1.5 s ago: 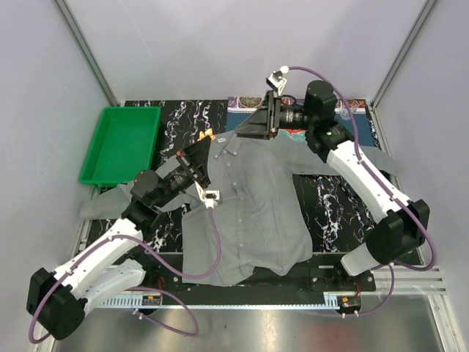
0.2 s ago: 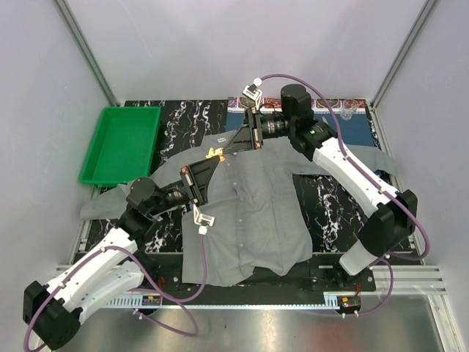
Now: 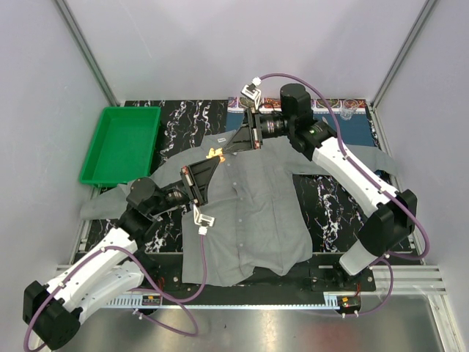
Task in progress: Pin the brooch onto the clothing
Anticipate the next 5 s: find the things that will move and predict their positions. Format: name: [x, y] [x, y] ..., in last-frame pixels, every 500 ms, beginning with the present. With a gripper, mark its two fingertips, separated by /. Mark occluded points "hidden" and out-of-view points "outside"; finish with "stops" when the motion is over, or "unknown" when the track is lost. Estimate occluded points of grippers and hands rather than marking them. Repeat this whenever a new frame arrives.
gold leaf-shaped brooch: [216, 154] [216, 155] [216, 156] [216, 157] [217, 160] [218, 161] [217, 157] [215, 146] [214, 145] [215, 146] [215, 155]
robot's left gripper: [220, 159]/[220, 159] [221, 160]/[221, 160] [220, 161]/[220, 161] [217, 160]/[217, 162] [217, 163]/[217, 163] [217, 164]/[217, 164] [217, 160]/[217, 160] [214, 149]/[214, 149] [214, 148]/[214, 148] [213, 146]/[214, 149] [208, 151]/[209, 154]
robot's right gripper: [222, 151]/[223, 151] [222, 153]/[222, 153] [220, 152]/[220, 152] [221, 154]/[221, 154] [222, 155]/[222, 155] [223, 160]/[224, 160] [224, 158]/[225, 157] [220, 143]/[222, 144] [218, 146]/[219, 147] [219, 147]/[219, 147] [220, 156]/[220, 156]

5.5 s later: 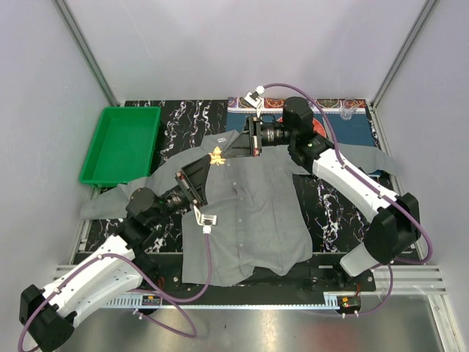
gold leaf-shaped brooch: [216, 156] [217, 156] [220, 155] [221, 152] [221, 148] [229, 144] stops
robot's left gripper: [211, 157]/[212, 160] [215, 161]/[215, 163] [219, 164]/[219, 164] [219, 156]/[219, 156] [216, 154]/[217, 159] [194, 139]/[209, 162] [216, 144]/[221, 153] [221, 140]/[224, 143] [225, 142]/[228, 144] stops
robot's right gripper: [222, 155]/[222, 155] [221, 155]/[221, 155] [221, 155]/[222, 155] [222, 154]/[223, 154] [224, 153]/[224, 153] [233, 144]/[233, 144] [235, 146]/[235, 146] stops

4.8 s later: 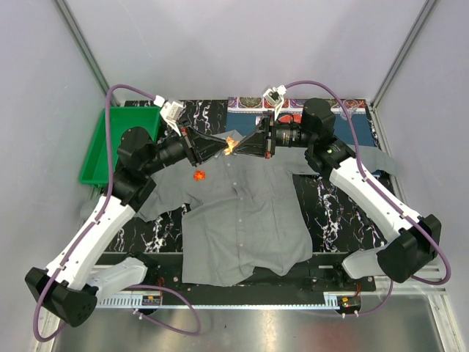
robot's left gripper: [227, 142]/[228, 143] [228, 141]/[229, 142] [227, 143]/[233, 147] [221, 134]/[228, 143] [216, 141]/[218, 144] [222, 145]/[223, 149] [225, 146]/[226, 148] [226, 144]/[227, 146] [225, 143]/[225, 143] [199, 164]/[199, 164] [201, 162]/[201, 162]
robot's right gripper: [233, 149]/[233, 149] [233, 148]/[233, 148] [232, 149]/[232, 149] [231, 151]/[231, 151] [233, 145]/[233, 145] [232, 144]/[232, 144] [231, 144]/[231, 144] [231, 145]/[231, 145] [231, 149]/[230, 144] [242, 147]/[248, 142] [231, 155]/[236, 149]

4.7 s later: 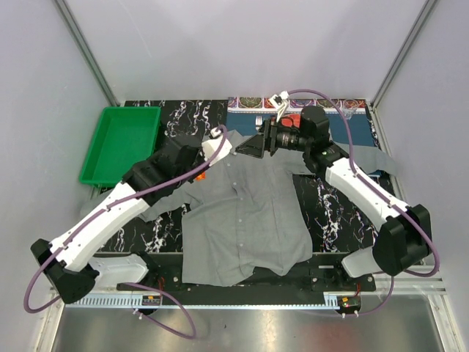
gold leaf-shaped brooch: hidden hidden hidden [221, 166] [208, 206] [197, 222] [197, 222] [198, 222] [198, 223] [198, 222] [193, 215]
robot's left gripper: [197, 160]/[197, 160] [205, 164]/[205, 164] [213, 166]/[213, 166] [216, 168]/[216, 168] [209, 163]/[217, 173] [197, 171]/[205, 179] [181, 222]/[181, 231] [189, 217]/[188, 225] [190, 220]/[189, 225] [190, 223]/[190, 224] [185, 215]/[185, 215]
robot's right gripper: [237, 149]/[243, 144] [229, 165]/[231, 156] [229, 179]/[229, 169] [229, 175]/[229, 174] [229, 177]/[229, 177] [236, 189]/[236, 188] [241, 200]/[245, 193] [244, 196]/[249, 191] stops

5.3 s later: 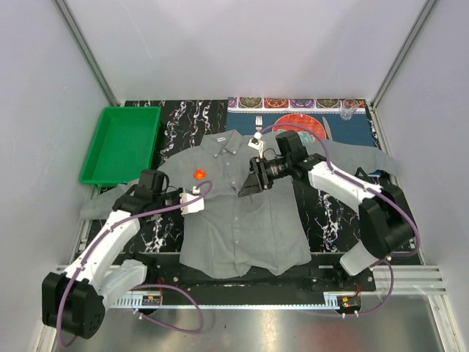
gold leaf-shaped brooch: hidden hidden [204, 210] [209, 221] [211, 224] [212, 226] [218, 185] [223, 157] [226, 149] [224, 152] [222, 155]
robot's left gripper: [188, 206]/[188, 206] [190, 204]/[190, 204] [194, 208]/[194, 208] [201, 218]/[201, 218] [205, 217]/[205, 217] [206, 218]/[206, 218] [198, 191]/[199, 211] [200, 158]/[213, 165] [213, 149]/[217, 148] [218, 150]/[222, 148] [220, 150]/[222, 149]
robot's right gripper: [239, 195]/[242, 193] [213, 196]/[217, 200] [208, 197]/[213, 202] [214, 206]/[214, 206] [212, 223]/[211, 220] [214, 225]/[214, 225] [222, 191]/[222, 191] [224, 155]/[224, 155] [228, 149]/[228, 149] [224, 152]/[224, 152] [222, 155]/[222, 155]

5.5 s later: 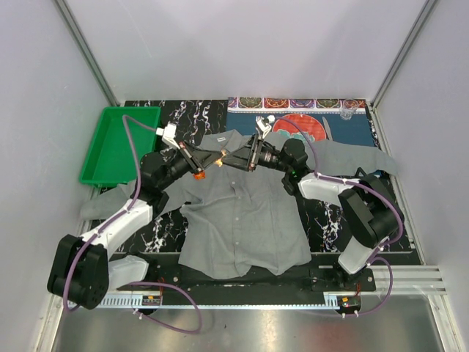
gold leaf-shaped brooch: [221, 158] [219, 177] [219, 185] [220, 190] [221, 195] [221, 196] stops
robot's left gripper: [221, 153]/[221, 153] [220, 174]/[220, 174] [221, 183]/[221, 184] [225, 189]/[225, 189] [226, 190]/[226, 190] [226, 191]/[226, 191] stops
robot's right gripper: [222, 158]/[223, 160] [243, 174]/[245, 168] [242, 184]/[241, 174] [234, 193]/[233, 186] [232, 190]/[232, 189] [231, 190]/[231, 190] [231, 192]/[230, 190] [230, 194]/[229, 189] [231, 195]/[229, 186] [233, 194]/[232, 190] [232, 192]/[232, 192]

